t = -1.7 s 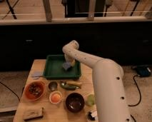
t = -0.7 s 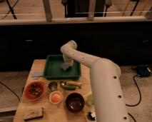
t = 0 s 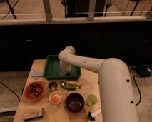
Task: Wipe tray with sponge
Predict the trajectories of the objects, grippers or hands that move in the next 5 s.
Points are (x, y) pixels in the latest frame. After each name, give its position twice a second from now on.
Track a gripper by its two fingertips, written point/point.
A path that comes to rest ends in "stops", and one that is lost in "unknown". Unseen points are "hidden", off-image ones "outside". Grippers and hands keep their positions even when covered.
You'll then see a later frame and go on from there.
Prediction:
blue-grey sponge: (63, 72) (66, 69) (66, 67) (63, 69) (65, 72) (67, 69) (62, 68) (61, 71) (67, 71) (67, 69) (66, 67)
robot's right gripper: (65, 71)/(64, 70) (69, 67)/(68, 66) (68, 64)/(67, 63) (62, 67)/(61, 67) (66, 69)/(65, 69) (69, 65)/(68, 64) (62, 65)/(62, 65) (61, 69)/(60, 69) (69, 68)/(68, 68) (70, 64)/(69, 64) (64, 66)/(63, 66)

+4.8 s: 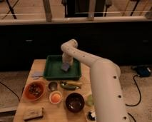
blue-grey sponge: (65, 67) (67, 68) (70, 69) (70, 70) (69, 71) (69, 72) (69, 69) (64, 69) (65, 72) stops
robot's right gripper: (65, 65)/(64, 64) (65, 69)/(64, 68) (71, 67)/(70, 66) (67, 64)/(66, 64) (65, 70)/(64, 69) (70, 69)/(70, 69) (69, 65)/(69, 65) (64, 68)/(64, 68) (66, 70)/(65, 70) stops

